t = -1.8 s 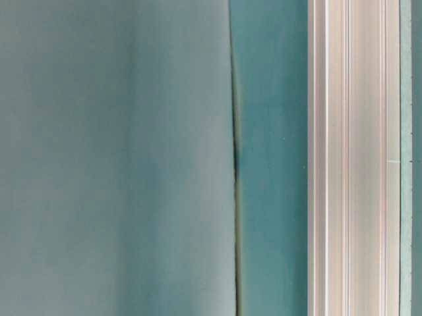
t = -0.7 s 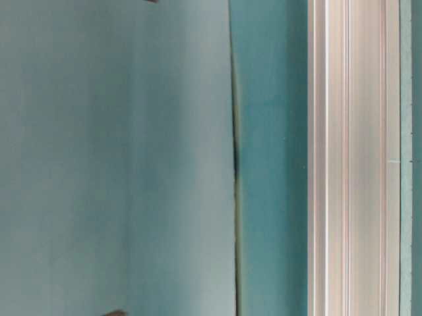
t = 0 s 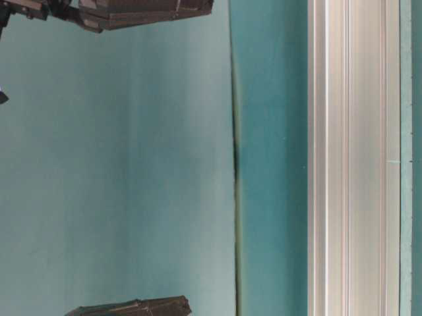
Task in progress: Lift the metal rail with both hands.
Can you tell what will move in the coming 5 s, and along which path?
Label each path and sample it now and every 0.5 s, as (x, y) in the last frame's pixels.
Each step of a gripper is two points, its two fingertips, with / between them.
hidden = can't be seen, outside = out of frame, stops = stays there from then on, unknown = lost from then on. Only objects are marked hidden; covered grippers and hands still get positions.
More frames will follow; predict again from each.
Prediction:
silver metal rail: (354, 160) (354, 160) (354, 160) (354, 160) (354, 160) (354, 160) (354, 160) (350, 160) (344, 161) (269, 162) (183, 160)
left gripper: (187, 302)/(191, 312) (216, 301)/(231, 314) (246, 300)/(273, 315) (283, 299)/(321, 315) (311, 304)/(353, 315) (344, 296)/(387, 315) (358, 299)/(388, 312) (354, 301)/(381, 312) (347, 303)/(374, 313) (260, 312)/(287, 315) outside
right gripper: (210, 9)/(213, 3) (226, 20)/(243, 3) (247, 30)/(278, 4) (286, 30)/(325, 4) (310, 27)/(352, 2) (344, 32)/(389, 5) (359, 26)/(391, 8) (357, 24)/(386, 8) (352, 23)/(380, 7) (283, 21)/(308, 5) outside

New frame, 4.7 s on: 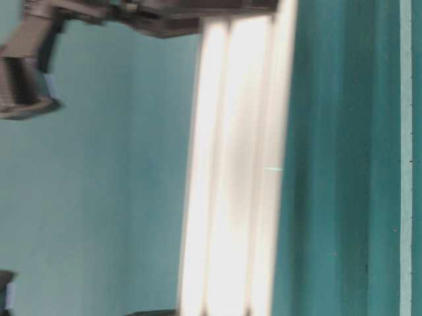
silver metal rail: (236, 163) (153, 159) (70, 154) (1, 150) hidden hidden hidden (144, 159) (258, 159) (308, 160) (331, 162)
left gripper: (223, 315)/(249, 315) outside outside outside outside outside outside (149, 308)/(174, 314) (271, 300)/(297, 309) (315, 300)/(342, 309) (331, 303)/(358, 311)
right gripper: (254, 20)/(277, 5) outside outside outside outside outside outside (144, 13)/(167, 1) (250, 19)/(273, 5) (309, 21)/(335, 7) (339, 24)/(366, 10)

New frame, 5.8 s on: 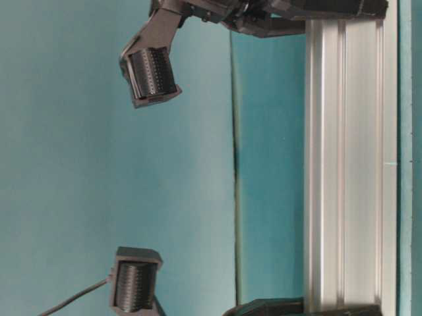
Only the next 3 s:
left gripper: (353, 303)/(381, 313) (356, 303)/(383, 312) (358, 303)/(389, 313) (362, 304)/(405, 315) (313, 304)/(350, 315) (216, 305)/(236, 315) outside
right gripper: (359, 24)/(387, 11) (361, 25)/(389, 11) (362, 24)/(393, 9) (361, 19)/(405, 1) (319, 19)/(356, 1) (223, 20)/(242, 2) (107, 13)/(109, 1)

